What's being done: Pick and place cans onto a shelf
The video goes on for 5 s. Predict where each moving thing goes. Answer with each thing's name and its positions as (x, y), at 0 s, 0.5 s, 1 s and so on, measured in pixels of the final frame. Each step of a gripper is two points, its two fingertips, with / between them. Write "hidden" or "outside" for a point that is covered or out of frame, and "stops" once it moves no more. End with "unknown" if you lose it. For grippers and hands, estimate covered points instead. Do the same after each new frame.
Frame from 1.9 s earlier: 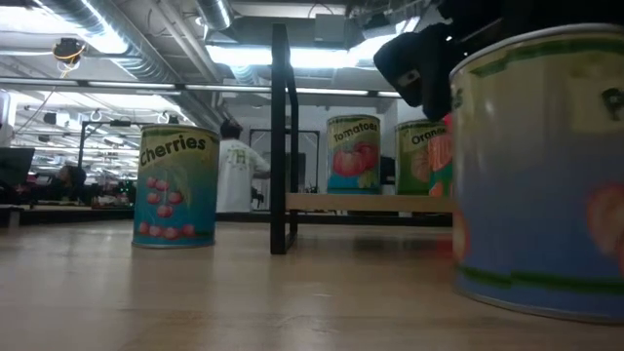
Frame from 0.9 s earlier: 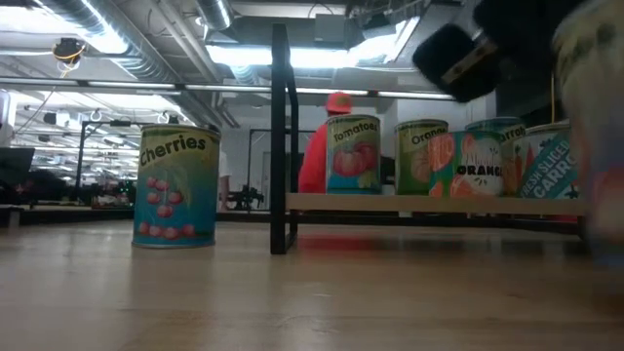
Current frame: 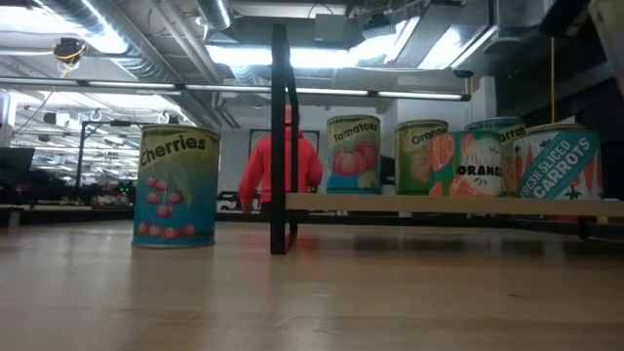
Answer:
peaches can: (622, 49) (622, 101) (622, 140) (622, 149) (619, 146) stops
robot's right gripper: (614, 36)/(614, 36) (599, 79)/(598, 79) (606, 122)/(606, 122) (603, 119)/(602, 120) (605, 119)/(601, 120) (605, 119)/(601, 121) (595, 111)/(592, 114) (586, 103)/(582, 106) (586, 103)/(582, 105) (586, 104)/(582, 106) (595, 107)/(588, 108)

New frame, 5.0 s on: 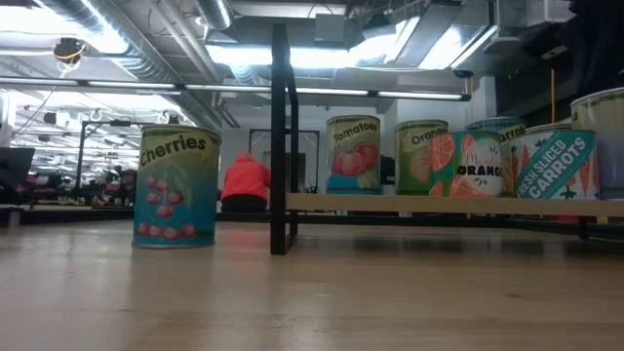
robot's right gripper: (595, 107)/(588, 108) (569, 111)/(564, 113) (560, 114)/(556, 116) (574, 115)/(568, 117) (587, 115)/(557, 122) (594, 116)/(561, 124) (593, 129)/(562, 135) (590, 134)/(579, 136) (598, 140)/(597, 140) (611, 139)/(610, 140) outside

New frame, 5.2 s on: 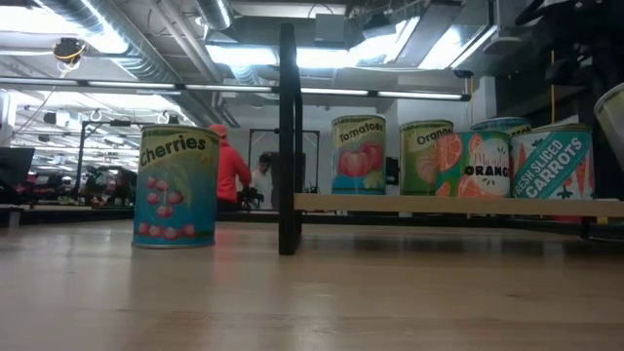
peaches can: (622, 135) (622, 136) (622, 137) (622, 137) (622, 140) (622, 144) hidden hidden hidden hidden (622, 216)
robot's right gripper: outside (621, 143)/(620, 143) (614, 144)/(614, 144) (616, 143)/(611, 144) outside/(617, 143) (620, 117)/(609, 121) (622, 107)/(613, 113) outside outside outside outside

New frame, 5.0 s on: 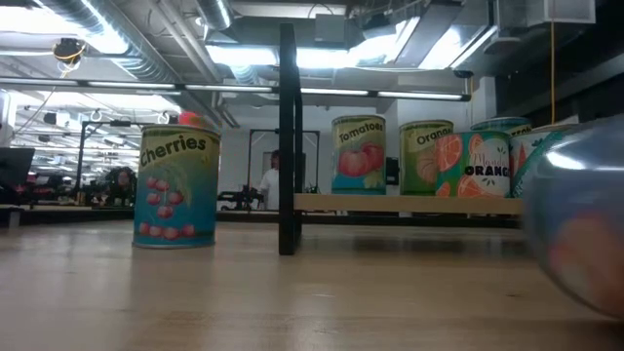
peaches can: (622, 216) (595, 185) (312, 185) (107, 185) (270, 185) (420, 188) (523, 200) (597, 208) (503, 189) (380, 161) (390, 161)
robot's right gripper: outside outside (484, 57)/(466, 68) (387, 120)/(378, 124) (347, 188)/(342, 187) (356, 189)/(347, 189) (387, 179)/(382, 179) (519, 53)/(513, 55) (424, 159)/(420, 160) (398, 203)/(395, 203) (442, 102)/(438, 104)

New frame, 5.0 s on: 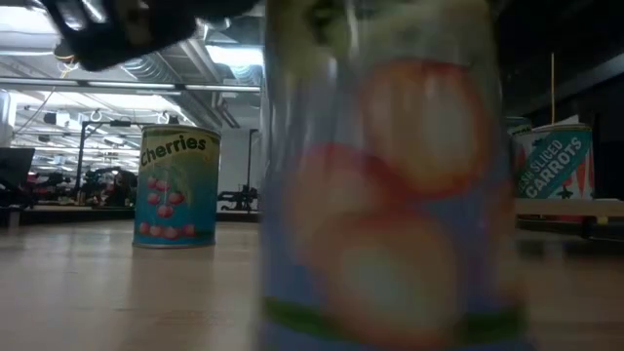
peaches can: (390, 161) (407, 161) (425, 161) (439, 161) (439, 161) (439, 161) (439, 161) (476, 157) (523, 153) hidden hidden
robot's left gripper: outside (281, 52)/outside stops
robot's right gripper: (442, 102)/(438, 104) (462, 75)/(457, 78) (485, 84)/(480, 87) (490, 12)/(478, 21) outside/(440, 31) outside/(383, 25) (392, 19)/(379, 68) (389, 92)/(379, 122) (394, 107)/(393, 109) (456, 40)/(456, 41) outside

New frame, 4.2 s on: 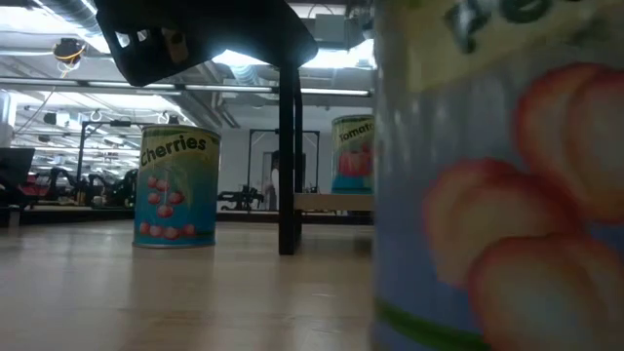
peaches can: (541, 151) hidden hidden hidden hidden hidden (622, 145) stops
robot's left gripper: (278, 49)/outside (278, 50)/outside (278, 50)/outside (278, 50)/outside (278, 50)/outside (278, 50)/outside (278, 50)/outside (287, 52)/outside outside outside outside
robot's right gripper: (402, 104)/(402, 105) outside outside outside outside (617, 120)/(616, 120) (622, 121)/(617, 123) outside/(619, 127) (607, 44)/(599, 49) outside outside

